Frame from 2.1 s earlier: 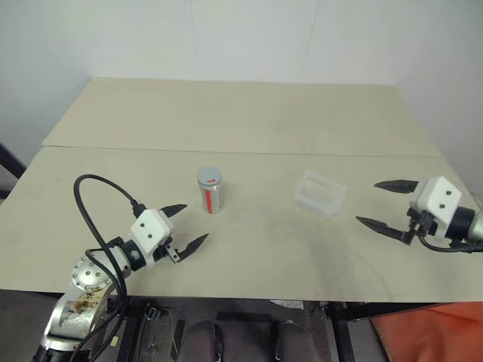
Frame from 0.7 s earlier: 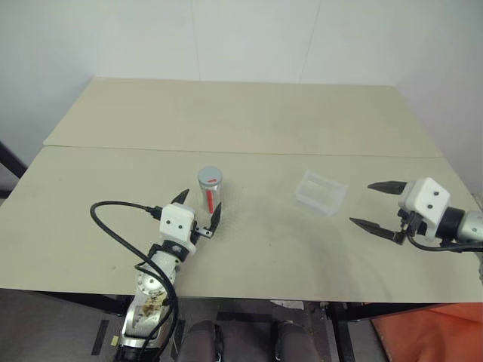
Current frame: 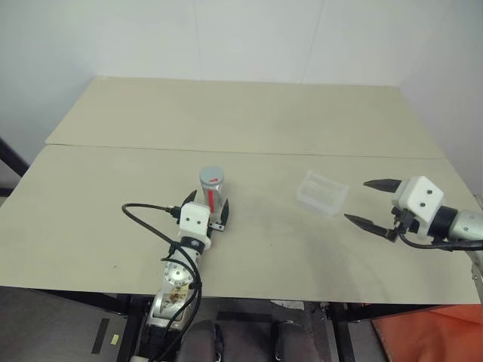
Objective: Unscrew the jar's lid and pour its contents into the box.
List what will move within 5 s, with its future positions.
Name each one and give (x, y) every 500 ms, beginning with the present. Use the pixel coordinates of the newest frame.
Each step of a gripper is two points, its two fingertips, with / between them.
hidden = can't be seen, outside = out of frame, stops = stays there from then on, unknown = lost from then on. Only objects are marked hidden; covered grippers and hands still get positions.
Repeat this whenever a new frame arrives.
silver jar with red stripe: (212, 193) (212, 193) (214, 192) (234, 185) (253, 185) (261, 185) (264, 187) (265, 192) (264, 199) (272, 220) (274, 219)
grey lid with red mark: (211, 176) (211, 176) (214, 174) (236, 167) (257, 168) (265, 168) (268, 171) (269, 175) (269, 181) (276, 204) (278, 204)
left gripper: (197, 189)/(228, 198) (197, 180)/(228, 185) (203, 183)/(223, 185) (224, 176)/(245, 182) (244, 176)/(264, 186) (253, 176)/(270, 188) (256, 178)/(273, 192) (257, 183)/(274, 197) (257, 188)/(275, 203) (265, 206)/(286, 227) (267, 204)/(288, 225)
right gripper: (363, 183)/(343, 214) (365, 178)/(345, 209) (365, 178)/(344, 208) (315, 164)/(291, 187) (287, 157)/(260, 176) (276, 158)/(247, 176) (273, 159)/(247, 176) (271, 162)/(250, 180) (267, 167)/(253, 188) (263, 190)/(268, 220) (264, 191)/(272, 221)

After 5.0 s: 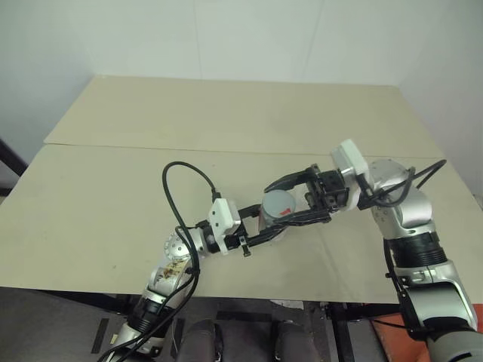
silver jar with red stripe: (274, 219) (271, 209) (265, 197) (263, 189) (263, 189) (263, 191) (268, 200) (272, 208) (270, 207) (272, 206) (274, 204)
grey lid with red mark: (278, 204) (276, 193) (270, 181) (268, 173) (268, 173) (268, 175) (273, 184) (276, 192) (274, 191) (276, 190) (278, 188)
left gripper: (267, 204)/(288, 225) (264, 195)/(283, 214) (258, 185)/(275, 202) (255, 179)/(272, 193) (255, 178)/(272, 193) (256, 180)/(272, 195) (261, 189)/(279, 205) (265, 195)/(284, 213) stops
right gripper: (264, 191)/(272, 221) (269, 176)/(264, 209) (275, 161)/(256, 187) (275, 154)/(248, 176) (270, 157)/(247, 176) (269, 161)/(250, 178) (266, 170)/(259, 194) (261, 180)/(267, 208) (258, 180)/(265, 209) (264, 172)/(261, 201) (270, 163)/(256, 193)

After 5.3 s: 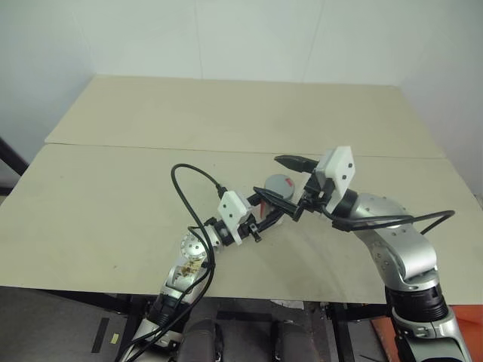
right gripper: (274, 158)/(253, 188) (287, 164)/(266, 193) (303, 164)/(282, 192) (294, 164)/(272, 195) (274, 163)/(254, 193) (281, 166)/(260, 194) (297, 169)/(277, 198) (299, 168)/(280, 201) (284, 164)/(265, 198) (278, 157)/(258, 189) (290, 164)/(269, 195)

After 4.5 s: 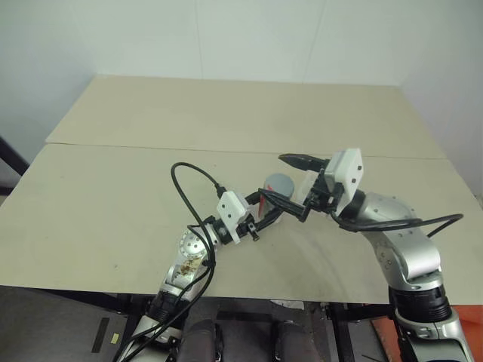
silver jar with red stripe: (274, 202) (274, 202) (274, 202) (274, 203) (274, 203) (273, 202) (270, 197) (269, 192) (264, 195) (293, 164) (313, 161)
grey lid with red mark: (278, 186) (278, 186) (279, 186) (279, 187) (279, 184) (279, 181) (347, 191) (373, 230) (375, 242) (383, 247) (384, 247)
left gripper: (266, 191)/(285, 207) (266, 191)/(285, 207) (266, 191)/(285, 207) (266, 192)/(285, 207) (266, 192)/(285, 207) (266, 192)/(286, 206) (263, 188)/(284, 200) (262, 183)/(282, 195) (257, 184)/(277, 197) (288, 156)/(297, 161) (316, 155)/(324, 160)
right gripper: (278, 157)/(258, 189) (290, 164)/(269, 195) (285, 166)/(267, 198) (281, 168)/(265, 201) (279, 168)/(264, 196) (277, 168)/(265, 191) (349, 181)/(330, 194) (375, 222)/(356, 230) (391, 232)/(364, 241) (395, 207)/(362, 219) (396, 212)/(361, 223)

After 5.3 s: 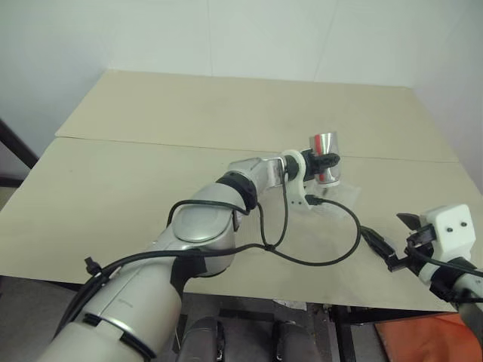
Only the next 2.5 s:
silver jar with red stripe: (325, 159) (305, 161) (278, 162) (260, 162) (256, 164) (252, 166)
left gripper: (333, 154)/(340, 158) (306, 156)/(317, 160) (273, 156)/(288, 161) (250, 159)/(269, 164) (239, 170)/(261, 176) (228, 180)/(254, 189)
right gripper: (396, 214)/(360, 225) (391, 213)/(355, 225) (384, 211)/(350, 222) (376, 209)/(343, 222) (374, 207)/(342, 220) (372, 204)/(341, 218)

